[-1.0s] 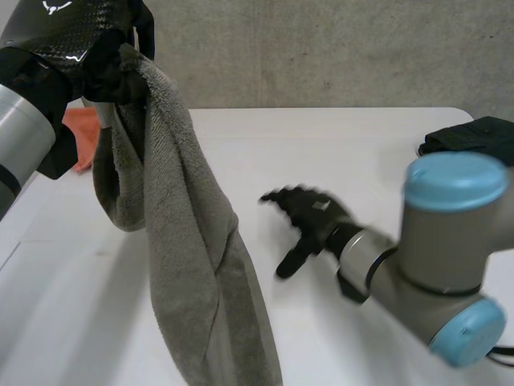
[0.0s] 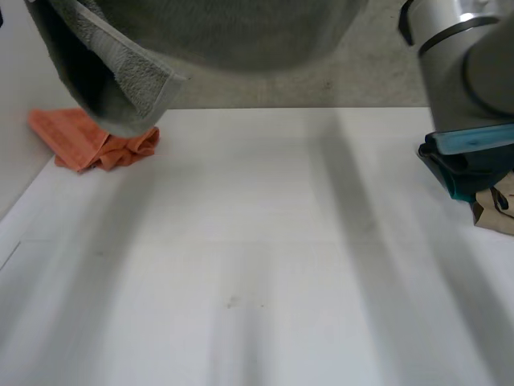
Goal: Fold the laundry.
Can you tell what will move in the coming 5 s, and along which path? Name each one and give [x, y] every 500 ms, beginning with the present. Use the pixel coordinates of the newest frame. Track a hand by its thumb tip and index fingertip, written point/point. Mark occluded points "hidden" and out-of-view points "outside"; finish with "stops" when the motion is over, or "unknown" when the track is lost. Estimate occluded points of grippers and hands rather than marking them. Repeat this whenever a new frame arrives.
grey towel: [189, 32] [231, 163] [245, 215] [244, 216] [244, 215] [265, 200] [259, 136] [241, 86] [279, 200] stops
left robot hand: outside [175, 245]/[194, 172] [133, 262]/[154, 209] [135, 285]/[152, 229] [141, 251]/[152, 232] [106, 187]/[113, 170] [106, 165]/[115, 147] outside [144, 223]/[155, 204] [142, 225]/[153, 205] [144, 241]/[155, 208]
right robot hand: outside [347, 220]/[333, 198] [358, 219]/[344, 196] [353, 224]/[338, 202] [354, 224]/[340, 202] [392, 169]/[377, 145] [415, 146]/[398, 121] outside [398, 229]/[376, 194] [404, 232]/[377, 198] [417, 214]/[402, 195]

